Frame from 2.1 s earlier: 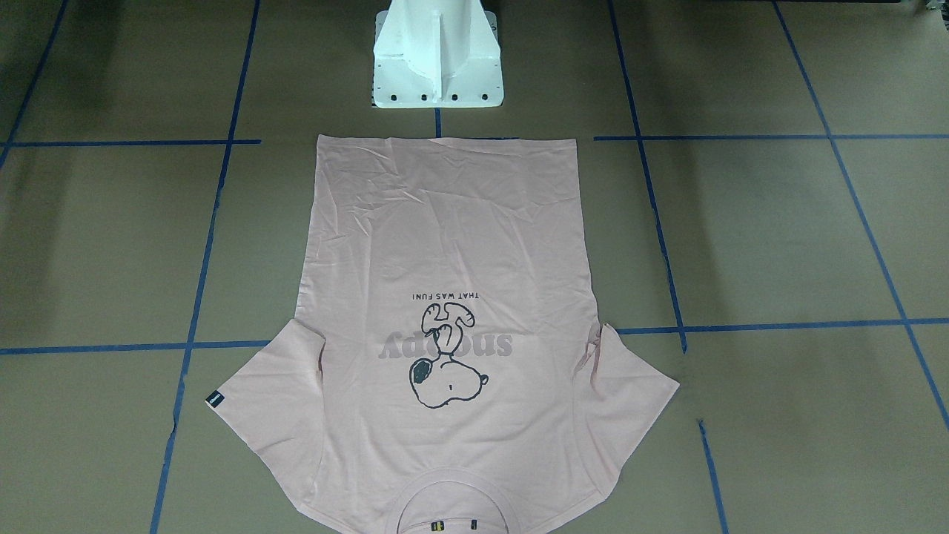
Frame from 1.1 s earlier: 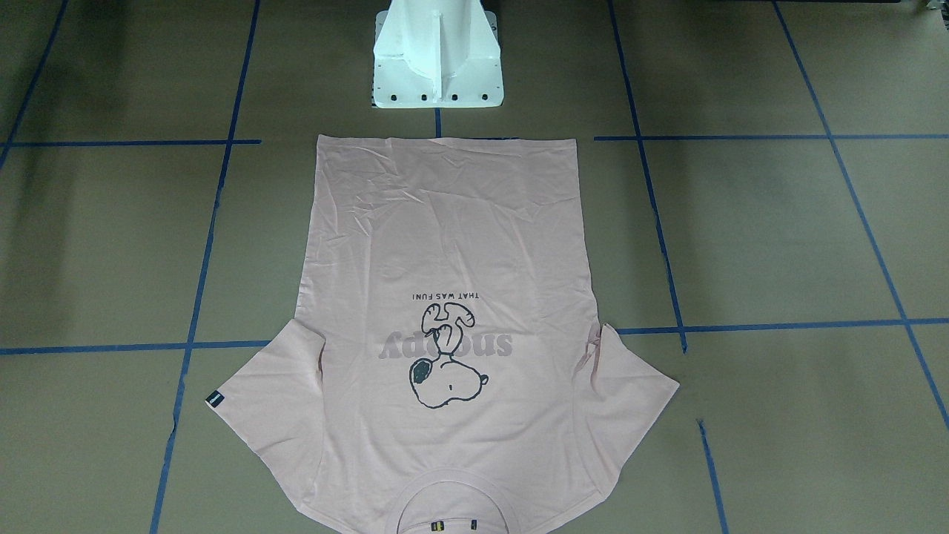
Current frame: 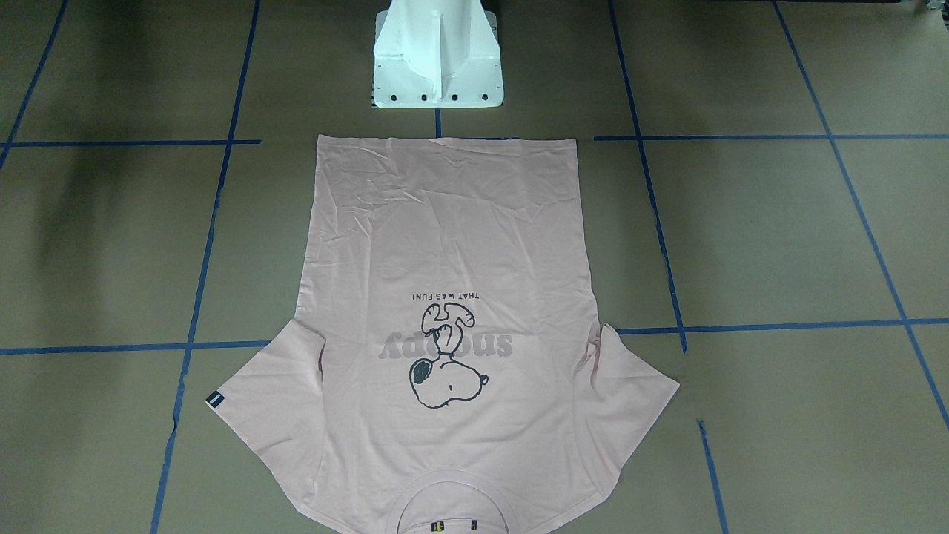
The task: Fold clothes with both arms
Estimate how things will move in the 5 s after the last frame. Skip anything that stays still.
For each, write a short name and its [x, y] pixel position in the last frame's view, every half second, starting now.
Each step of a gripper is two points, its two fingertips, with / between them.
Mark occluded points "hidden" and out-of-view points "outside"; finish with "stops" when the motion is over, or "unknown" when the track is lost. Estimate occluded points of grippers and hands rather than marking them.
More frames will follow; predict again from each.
robot's right gripper: outside outside [71, 356]/outside [176, 405]/[135, 409] [227, 397]/[190, 399] [229, 400]/[195, 401] [232, 405]/[200, 405] [237, 403]/[207, 403] [225, 403]/[222, 403] [244, 408]/[243, 408] [323, 401]/[321, 400]

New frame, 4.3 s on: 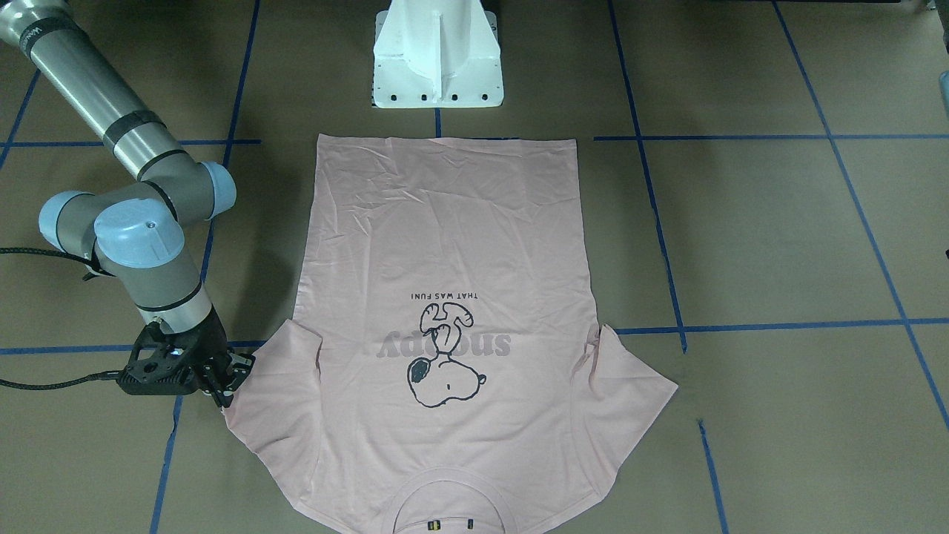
robot's left gripper: outside outside outside outside outside/[912, 269] [866, 331]/[809, 315] [757, 377]/[710, 370] [714, 386]/[675, 382] [699, 389]/[667, 387] [684, 390]/[657, 389] [682, 390]/[658, 388]
robot's right gripper: [230, 404]/[228, 404] [291, 406]/[290, 406] [342, 400]/[339, 400] [374, 401]/[335, 395] [355, 401]/[291, 402] [191, 389]/[119, 405] [121, 372]/[48, 392] stops

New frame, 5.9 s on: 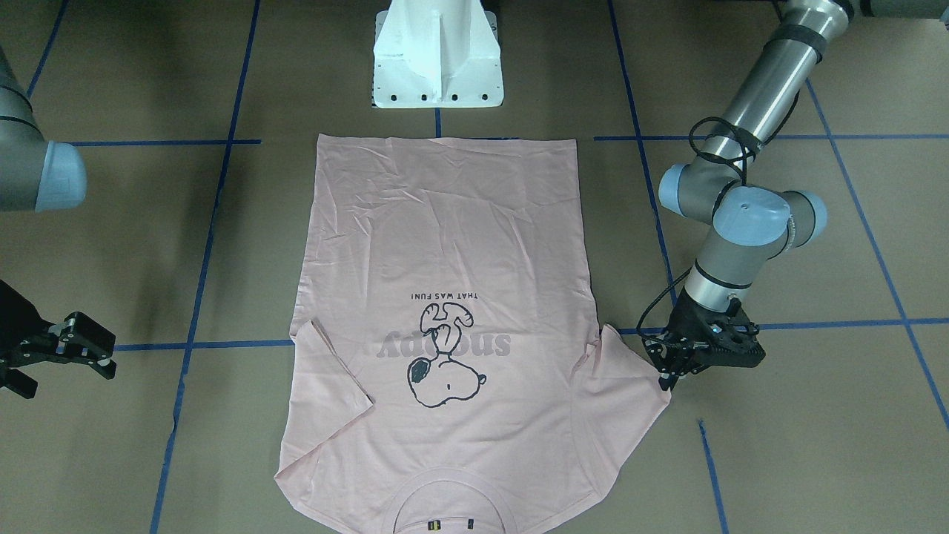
robot's left gripper: [664, 387]/[663, 387] [644, 384]/[643, 383] [585, 377]/[584, 378] [555, 382]/[552, 383] [562, 351]/[520, 353] [561, 267]/[507, 259] [550, 187]/[502, 177] [563, 148]/[530, 147] [578, 145]/[552, 146] stops
robot's right gripper: [112, 374]/[39, 393] [112, 374]/[39, 393] [113, 374]/[41, 392] [117, 374]/[44, 392] [155, 358]/[85, 372] [283, 255]/[227, 261] [333, 160]/[289, 160] [346, 128]/[308, 126] stops

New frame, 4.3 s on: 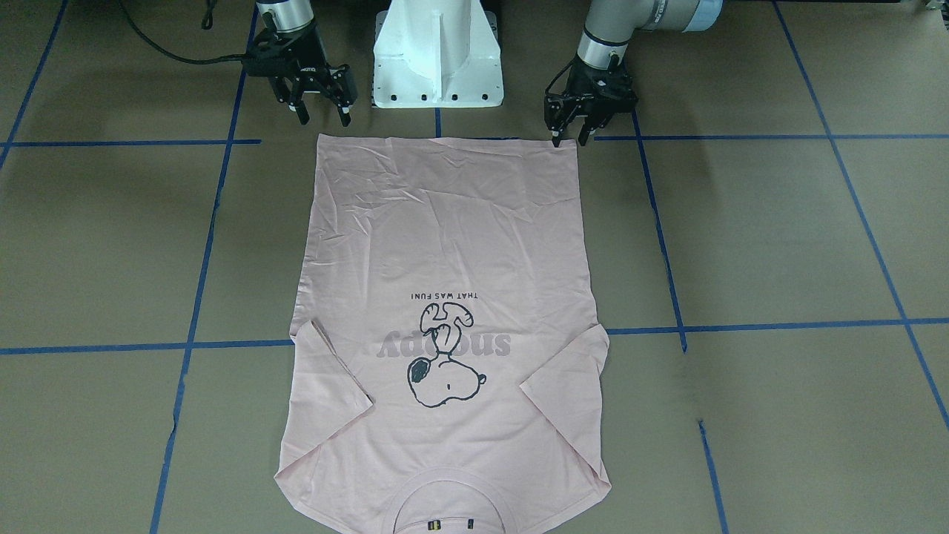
pink Snoopy T-shirt: [446, 346] [446, 346] [446, 346] [446, 346] [446, 346] [445, 333] [443, 313] [442, 292] [448, 272] [453, 252] [457, 277]
robot's left gripper: [580, 145]/[555, 146] [579, 146]/[557, 147] [571, 147]/[563, 147] [566, 145]/[565, 145] [563, 144]/[562, 144] [562, 144]/[561, 144] [559, 141]/[558, 141] [555, 67]/[554, 67] outside [577, 88]/[576, 88] [614, 216]/[612, 216]
robot's right gripper: [347, 126]/[308, 124] [348, 125]/[309, 124] [347, 126]/[309, 124] [347, 127]/[310, 125] [337, 141]/[314, 138] [334, 143]/[315, 140] [325, 140]/[325, 140] [312, 73]/[311, 73] [298, 22]/[297, 22] [304, 95]/[303, 95] [319, 194]/[318, 193]

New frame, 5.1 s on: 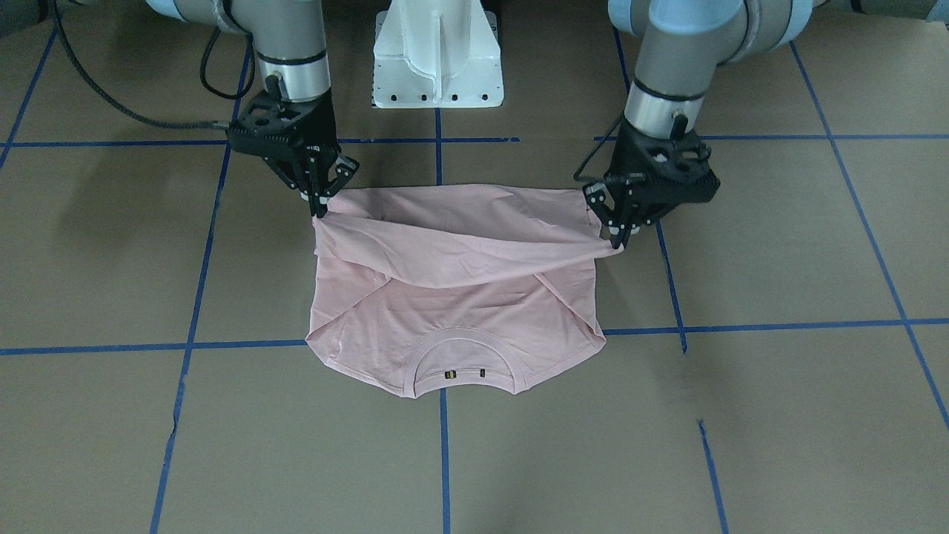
robot's left gripper: [617, 244]/[616, 244] [621, 322]/[620, 322] [622, 340]/[621, 340] [615, 337]/[614, 337] [613, 336]/[612, 336] [624, 333]/[598, 332] [652, 283]/[598, 277] [613, 219]/[578, 217] [596, 213]/[578, 213] [593, 211]/[576, 210] [588, 208]/[578, 208]
robot's right gripper: [321, 214]/[320, 214] [323, 298]/[322, 298] [315, 341]/[314, 340] [303, 352]/[302, 351] [300, 357]/[299, 356] [311, 363]/[282, 358] [303, 343]/[242, 342] [299, 334]/[238, 334] stops

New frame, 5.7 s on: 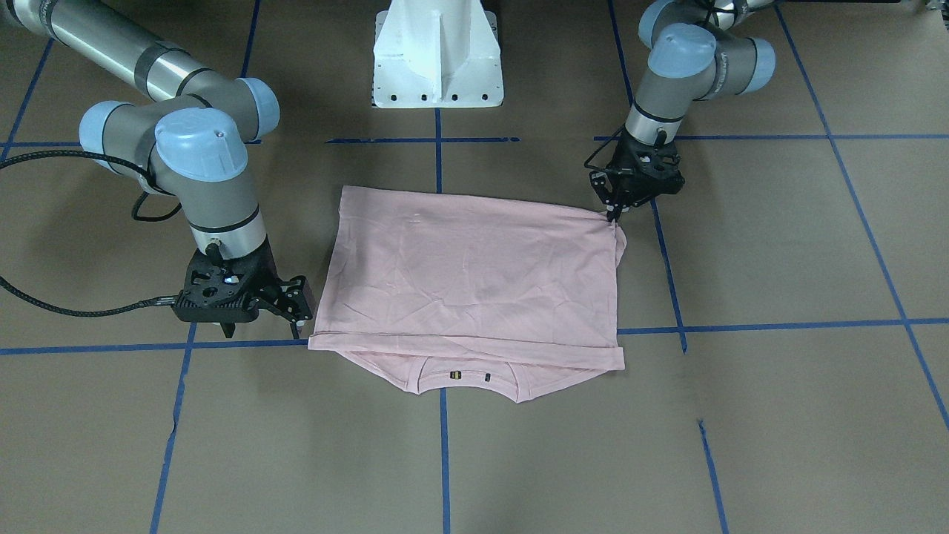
pink Snoopy T-shirt: [473, 291] [506, 318] [534, 341] [554, 357] [565, 366] [565, 366] [565, 366] [564, 366] [546, 355] [513, 333] [480, 312]
robot's left gripper: [611, 221]/[610, 221] [662, 296]/[662, 296] [711, 406]/[710, 406] [747, 439]/[735, 438] [812, 437]/[750, 421] [814, 433]/[748, 417] [809, 431]/[744, 416] [807, 430]/[742, 416] [800, 428]/[736, 414] [791, 426]/[728, 411] [790, 425]/[727, 411]
robot's right gripper: [297, 335]/[236, 335] [296, 336]/[235, 336] [294, 337]/[233, 336] [304, 337]/[245, 334] [400, 351]/[352, 341] [456, 349]/[421, 340] [453, 345]/[425, 340] [441, 343]/[437, 342] [433, 338]/[432, 337] [395, 282]/[394, 282] [380, 240]/[379, 240]

